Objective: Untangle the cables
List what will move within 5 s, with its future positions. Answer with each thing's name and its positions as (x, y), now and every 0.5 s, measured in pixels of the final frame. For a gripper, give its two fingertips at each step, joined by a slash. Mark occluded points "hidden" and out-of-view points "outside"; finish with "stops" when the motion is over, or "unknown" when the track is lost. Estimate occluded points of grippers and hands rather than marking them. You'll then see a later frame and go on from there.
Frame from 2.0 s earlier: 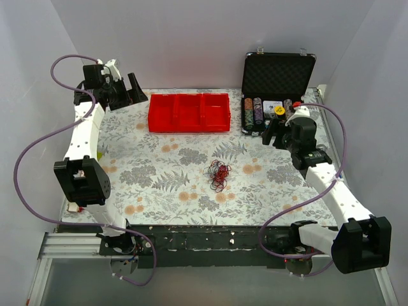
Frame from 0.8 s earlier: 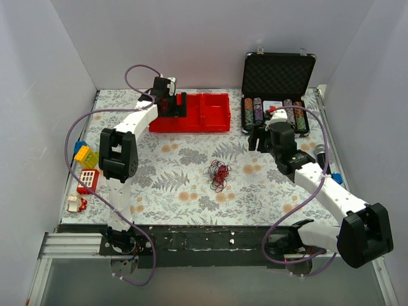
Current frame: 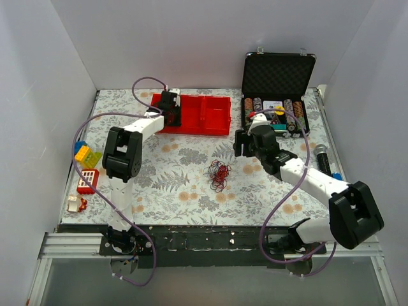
red three-compartment tray: (190, 115) (187, 136) (192, 146) (194, 150) stops
thin red cable: (219, 176) (219, 176) (221, 187) (213, 196) (212, 196) (212, 196) (212, 196) (215, 199) stops
thin white cable: (216, 173) (216, 173) (217, 183) (210, 192) (208, 191) (208, 192) (208, 193) (210, 195) stops
thin black cable: (217, 174) (217, 174) (218, 185) (210, 193) (209, 194) (210, 194) (210, 194) (212, 197) stops
robot's left gripper: (174, 123)/(178, 124) (170, 145)/(174, 145) (174, 157)/(184, 157) (177, 159)/(196, 163) (185, 172)/(196, 185) (196, 184)/(200, 193) (198, 192)/(199, 193) (199, 187)/(200, 189) (198, 188)/(203, 197) (202, 192)/(203, 193) (201, 184)/(202, 185)
robot's right gripper: (234, 145)/(250, 143) (217, 161)/(232, 157) (214, 181)/(224, 177) (208, 189)/(214, 186) (208, 185)/(211, 183) (207, 186)/(210, 185) (207, 187)/(210, 185) (210, 190)/(215, 187) (211, 191)/(215, 188) (211, 191)/(215, 189) (211, 195)/(223, 188)

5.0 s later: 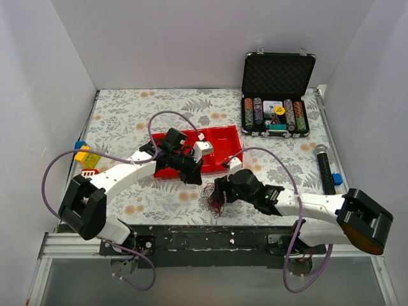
thin red cable: (215, 200) (196, 190) (203, 193) (198, 192) (205, 196) (209, 200) (210, 198) (220, 202) (224, 208) (226, 209) (228, 209)
thin white cable: (213, 196) (197, 186) (203, 188) (198, 187) (203, 191) (207, 190) (207, 170) (204, 148) (182, 127) (164, 113) (172, 116)
thin black cable: (213, 198) (196, 189) (202, 191) (198, 191) (204, 195) (208, 198) (210, 196) (219, 200) (222, 206) (225, 207) (226, 208)
robot's left gripper: (201, 183)/(202, 184) (200, 173)/(201, 174) (203, 172)/(204, 173) (202, 174)/(202, 174) (201, 172)/(202, 172) (202, 171)/(202, 171) (208, 145)/(208, 146) (200, 97)/(201, 99) (138, 29)/(140, 31) (154, 56)/(156, 57) (156, 70)/(158, 71)
robot's right gripper: (212, 194)/(224, 188) (210, 188)/(223, 175) (201, 193)/(209, 181) (194, 197)/(201, 183) (191, 189)/(197, 179) (187, 177)/(190, 173) (192, 189)/(194, 186) (201, 200)/(203, 196) (205, 205)/(209, 200) (206, 203)/(211, 198) (209, 199)/(214, 195)

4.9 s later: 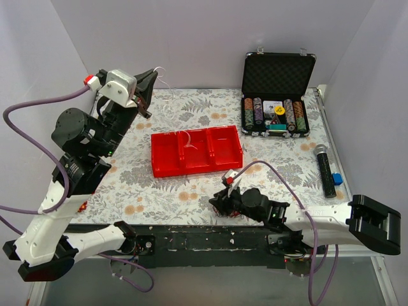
thin white cable: (175, 113) (159, 138) (157, 124) (159, 119) (163, 143) (166, 138) (163, 136) (167, 152) (167, 155) (166, 157) (165, 157)
robot's left gripper: (156, 70)/(157, 71) (167, 93)/(168, 94) (155, 75)/(156, 75) (143, 65)/(145, 65) (157, 81)/(158, 82) (155, 66)/(157, 67) (161, 86)/(163, 86) (168, 122)/(169, 123) (173, 130)/(173, 131) (167, 134)/(168, 134) (160, 139)/(176, 146)
robot's right gripper: (209, 200)/(213, 195) (210, 198)/(215, 193) (214, 199)/(218, 194) (215, 200)/(220, 195) (218, 201)/(222, 196) stops

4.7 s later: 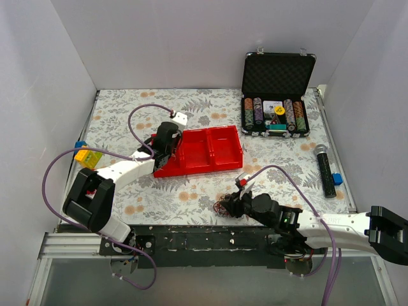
thin red cable: (228, 207) (228, 206) (229, 206) (229, 206) (229, 206) (228, 205) (221, 200) (226, 197) (232, 210) (230, 205) (228, 198)
thin black cable: (226, 205) (227, 205) (227, 205) (228, 205) (228, 205) (226, 203) (219, 198) (222, 195) (230, 198) (218, 160) (205, 121)
robot's left gripper: (166, 139)/(169, 140) (162, 130)/(181, 139) (198, 156)/(209, 174) (213, 186)/(220, 201) (218, 189)/(222, 200) (218, 196)/(218, 197) (217, 190)/(218, 190) (222, 182)/(222, 183) (228, 159)/(229, 160) (222, 87)/(223, 89) outside
robot's right gripper: (220, 201)/(225, 197) (222, 200)/(226, 196) (228, 193)/(233, 189) (237, 191)/(242, 188) (238, 191)/(244, 188) (236, 192)/(242, 189) (225, 194)/(237, 186) (217, 184)/(225, 176) (218, 192)/(224, 187) (219, 203)/(227, 197) (217, 204)/(227, 197)

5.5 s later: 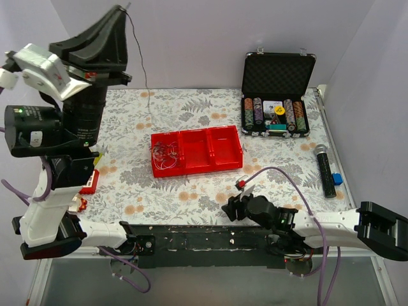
thin red cable: (164, 152) (170, 178) (204, 205) (172, 223) (169, 226) (169, 226) (199, 207) (212, 202) (213, 199) (221, 196) (219, 202)
thin black cable: (150, 107) (162, 123) (166, 133) (187, 178) (172, 181) (172, 185) (181, 184) (190, 195) (187, 203) (182, 203) (182, 206)
robot's left gripper: (125, 5)/(127, 6) (156, 7)/(158, 8) outside (201, 104)/(203, 105) (179, 106)/(180, 107) (176, 117)/(177, 118) (177, 119)/(179, 121) (201, 154)/(204, 160) (205, 171)/(207, 198) (215, 168)/(216, 192) (219, 178)/(219, 197)
robot's right gripper: (222, 206)/(231, 200) (217, 197)/(228, 188) (218, 196)/(229, 187) (221, 191)/(233, 182) (198, 213)/(205, 199) (181, 217)/(185, 204) (189, 199)/(189, 199) (210, 179)/(210, 179) (216, 180)/(216, 180) stops

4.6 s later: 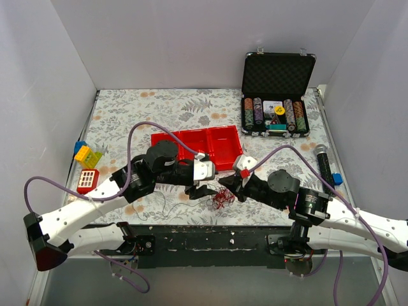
thin red cable: (222, 198) (217, 204) (213, 201) (215, 198) (215, 191) (214, 188) (217, 198) (225, 206) (223, 208) (178, 195) (171, 199)
thin black cable: (182, 204) (182, 207) (181, 206) (184, 209) (185, 207) (184, 206) (190, 208) (202, 191) (208, 182) (178, 162) (178, 153)
robot's left gripper: (218, 175)/(218, 192) (219, 177)/(220, 199) (222, 179)/(225, 194) (226, 182)/(226, 183) (224, 174)/(224, 175) (225, 169)/(226, 170) (228, 167)/(229, 168) (235, 148)/(235, 149) (241, 95)/(242, 97) (193, 17)/(195, 20) (212, 49)/(213, 51)
robot's right gripper: (219, 180)/(219, 180) (219, 181)/(219, 181) (216, 179)/(216, 179) (217, 174)/(217, 174) (223, 187)/(234, 170) (213, 177)/(224, 164) (208, 178)/(214, 171) (215, 194)/(221, 188) (218, 204)/(227, 197) (222, 209)/(232, 202) (213, 194)/(224, 183)

